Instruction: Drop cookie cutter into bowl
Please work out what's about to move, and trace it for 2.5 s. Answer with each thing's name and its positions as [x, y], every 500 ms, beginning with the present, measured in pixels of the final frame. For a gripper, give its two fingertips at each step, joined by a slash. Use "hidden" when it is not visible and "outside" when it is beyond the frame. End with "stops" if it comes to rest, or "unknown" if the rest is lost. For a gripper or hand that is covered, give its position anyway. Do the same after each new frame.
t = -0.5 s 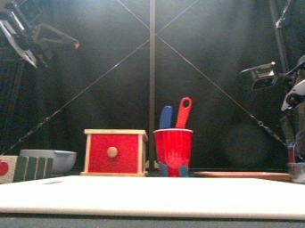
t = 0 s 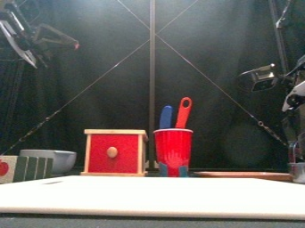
metal cookie cutter: [298, 167] [298, 167] [256, 132] [195, 127] [135, 123] [74, 118]
left gripper: [78, 46]/[76, 47] [78, 46]/[76, 47] [73, 59]/[71, 60] [70, 59]/[68, 61] [68, 60]/[66, 61] [65, 60]/[63, 61]
right gripper: [294, 158]/[299, 158] [296, 158]/[300, 158] [251, 123]/[255, 123] [191, 119]/[195, 119] [130, 115]/[134, 116] [70, 110]/[74, 112]

